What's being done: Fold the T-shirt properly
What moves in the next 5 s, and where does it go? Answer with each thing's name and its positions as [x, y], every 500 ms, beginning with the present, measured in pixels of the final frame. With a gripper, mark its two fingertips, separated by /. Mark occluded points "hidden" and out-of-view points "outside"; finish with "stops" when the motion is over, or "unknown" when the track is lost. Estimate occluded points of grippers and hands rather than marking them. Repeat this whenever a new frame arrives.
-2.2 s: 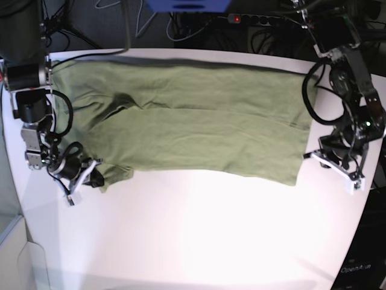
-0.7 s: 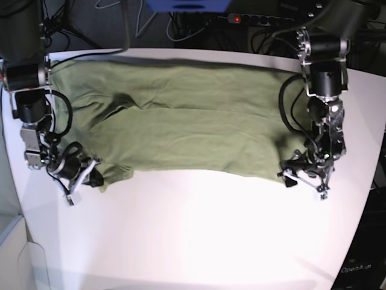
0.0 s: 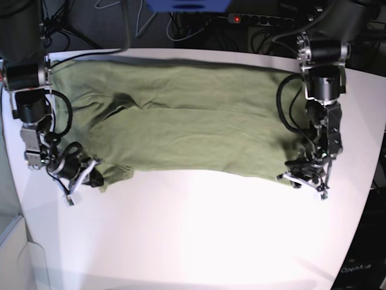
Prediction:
green T-shirt: [185, 118] [183, 117] [183, 117] [183, 117] [183, 117] [183, 116] [183, 116] [183, 115] [182, 115] [180, 104] [179, 97]
robot's left gripper: [299, 182]/[292, 184] [280, 181]/[279, 182] [284, 191]/[282, 191] [296, 185]/[272, 188] [293, 175]/[268, 179] [281, 176]/[268, 178] [272, 170]/[270, 170] [276, 173]/[274, 173] [276, 169]/[274, 169] [291, 149]/[289, 149] [304, 142]/[302, 142]
robot's right gripper: [102, 185]/[101, 185] [102, 184]/[101, 184] [102, 184]/[101, 184] [102, 184]/[101, 184] [102, 184]/[101, 184] [102, 184]/[101, 184] [103, 184]/[102, 184] [110, 174]/[109, 174] [90, 177]/[89, 178] [87, 146]/[86, 147] [88, 123]/[87, 124]

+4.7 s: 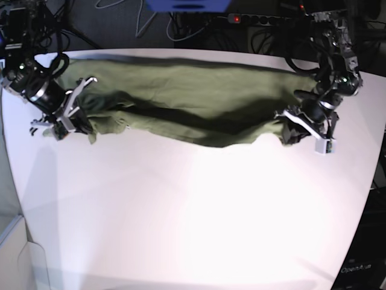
green T-shirt: [180, 100] [178, 95] [177, 94] [176, 92] stops
robot's left gripper: [287, 143]/[285, 143] [303, 142]/[301, 142] [301, 133]/[299, 133] [300, 128]/[298, 128] [300, 126]/[298, 126] [295, 120]/[293, 120] [301, 112]/[298, 111] [330, 115]/[298, 109] [312, 110]/[310, 110] [311, 107]/[309, 106] [315, 107]/[314, 107]
robot's right gripper: [92, 134]/[91, 135] [83, 118]/[82, 119] [75, 114]/[74, 115] [77, 97]/[76, 97] [89, 81]/[73, 85] [86, 79]/[70, 84] [81, 79]/[65, 84] [60, 83]/[44, 86] [44, 83]/[37, 83] [43, 88]/[42, 88] [44, 93]/[44, 93]

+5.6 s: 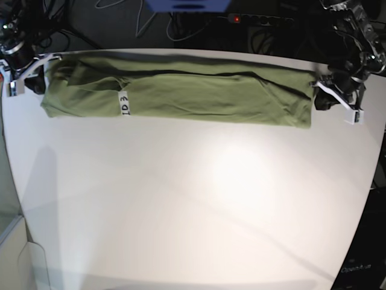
green T-shirt: [175, 89] [175, 90] [176, 91] [176, 91] [176, 92] [175, 92] [171, 94] [161, 95] [150, 95] [145, 95] [139, 94]
robot's left gripper: [318, 109]/[316, 109] [316, 104]/[314, 104] [313, 105]/[311, 105] [319, 107]/[304, 108] [312, 106]/[298, 106] [291, 104]/[289, 104] [300, 110]/[297, 110] [246, 123]/[244, 122] [200, 124]/[198, 124] [184, 115]/[181, 115] [169, 113]/[166, 113]
robot's right gripper: [43, 96]/[42, 96] [61, 92]/[60, 92] [60, 95]/[60, 95] stops

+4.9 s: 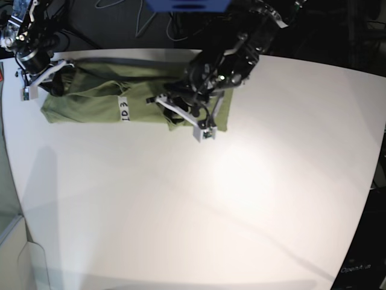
green T-shirt: [140, 94] [136, 94] [133, 94] [134, 94] [134, 94] [134, 94] [134, 95] [144, 97] [150, 98] stops
robot's left gripper: [174, 113]/[171, 113] [165, 124]/[162, 125] [148, 123]/[145, 123] [152, 115]/[122, 110] [165, 114]/[165, 114] [202, 114]/[200, 114] [210, 114]/[208, 114] [225, 113]/[223, 113] [232, 113]/[230, 113] [232, 113]/[231, 113] [235, 113]/[234, 113]
robot's right gripper: [61, 96]/[60, 96] [61, 92]/[60, 92] [61, 91]/[60, 91] [61, 90]/[60, 90] [61, 90]/[60, 90] [61, 90]/[60, 90] [57, 93]/[56, 93] [49, 100]/[35, 102] [61, 99]/[48, 99] [73, 104]/[45, 104] [79, 96]/[53, 93]

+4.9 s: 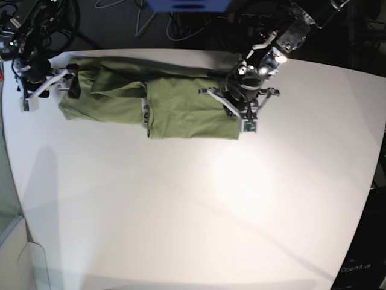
green T-shirt: [153, 98] [153, 98] [153, 98] [153, 98] [169, 103] [183, 107] [191, 108] [194, 107] [195, 104] [197, 102] [202, 104]
robot's left gripper: [235, 113]/[234, 113] [235, 113]/[234, 113] [235, 113]/[234, 113] [235, 113]/[234, 113] [235, 113]/[234, 113] [235, 113]/[234, 113] [236, 113]/[234, 113] [232, 111]/[231, 111] [226, 118]/[224, 118] [264, 106]/[263, 107] [249, 114]/[248, 115]
robot's right gripper: [77, 100]/[51, 98] [81, 95]/[55, 92] [82, 99]/[62, 97] [78, 96]/[77, 96] [103, 112]/[101, 112] [151, 118]/[149, 120] [189, 132]/[187, 134] [206, 115]/[204, 117] [204, 113]/[203, 115] [205, 114]/[204, 116] [220, 114]/[218, 117]

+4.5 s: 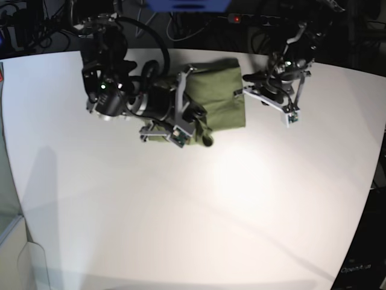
robot's left gripper: [264, 106]/[263, 107] [249, 114]/[248, 115] [248, 117]/[247, 117] [250, 117]/[249, 117] [251, 122]/[250, 122] [250, 112]/[249, 112] [251, 113]/[249, 113] [256, 113]/[254, 113] [258, 113]/[256, 113] [242, 106]/[240, 106] [238, 95]/[237, 95]
robot's right gripper: [205, 114]/[204, 116] [220, 114]/[218, 117] [229, 115]/[228, 118] [233, 108]/[221, 126] [227, 108]/[214, 130] [191, 121]/[190, 123] [182, 100]/[181, 101] [180, 92]/[180, 93] [182, 100]/[181, 101] [170, 103]/[169, 104] [166, 103]/[165, 104]

